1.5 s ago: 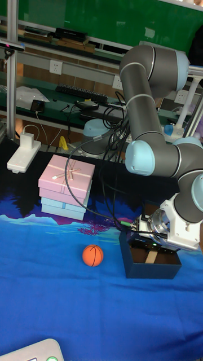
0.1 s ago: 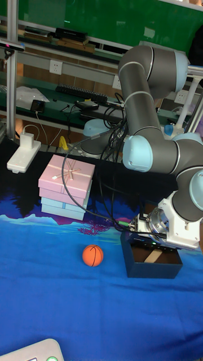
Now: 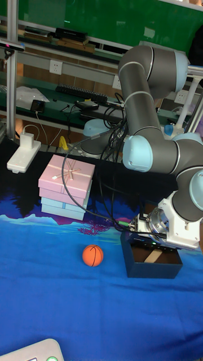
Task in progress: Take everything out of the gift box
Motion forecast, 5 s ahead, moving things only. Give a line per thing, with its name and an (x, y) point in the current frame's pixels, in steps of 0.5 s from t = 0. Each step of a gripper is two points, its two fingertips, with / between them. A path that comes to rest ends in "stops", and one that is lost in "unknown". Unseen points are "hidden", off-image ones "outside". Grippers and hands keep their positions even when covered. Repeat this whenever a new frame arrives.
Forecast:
small orange basketball: (93, 256) (93, 256) (93, 256) (93, 256) (93, 256) (93, 256) (93, 256) (93, 256) (93, 263) (93, 274) (92, 288)
short wooden block: hidden hidden hidden (132, 240) (133, 239) (130, 234) (126, 227) (122, 220) hidden hidden (105, 233)
robot gripper: (131, 242)/(144, 244) (129, 241)/(143, 243) (128, 240)/(141, 242) (126, 239)/(139, 241) (127, 239)/(139, 241) (125, 233)/(136, 235) (121, 226)/(132, 227) (117, 219)/(129, 220) (99, 236)/(115, 235) (93, 243)/(113, 240) (106, 235)/(128, 232)

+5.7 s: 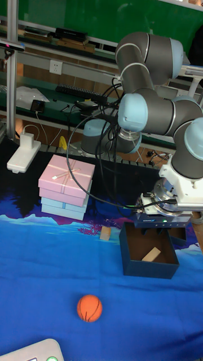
small orange basketball: (89, 308) (89, 318) (88, 329) (88, 327) (88, 326) stops
long wooden block: (151, 256) (151, 256) (151, 256) (151, 256) (151, 256) (151, 255) (151, 255) (150, 249) (150, 241) (135, 244) (99, 260)
robot gripper: (143, 234)/(159, 234) (147, 245)/(158, 245) (135, 259)/(153, 263) (139, 258)/(155, 263) (142, 257)/(156, 262) (144, 255)/(156, 260) (146, 253)/(155, 258) (145, 248)/(154, 252) (145, 240)/(153, 245) (130, 241)/(140, 246) (93, 251)/(108, 256)

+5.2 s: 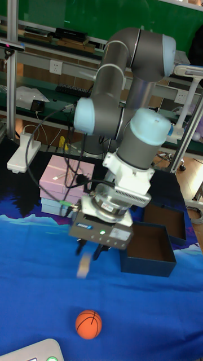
long wooden block: (84, 266) (73, 276) (67, 282) stops
robot gripper: (78, 254)/(95, 259) (73, 266)/(99, 270) (84, 268)/(113, 271) (121, 255)/(141, 256) (143, 248)/(158, 249) (145, 252)/(156, 253) (147, 255)/(155, 256) (145, 255)/(154, 256) (146, 249)/(153, 250) (147, 244)/(151, 244) (145, 242)/(148, 242)

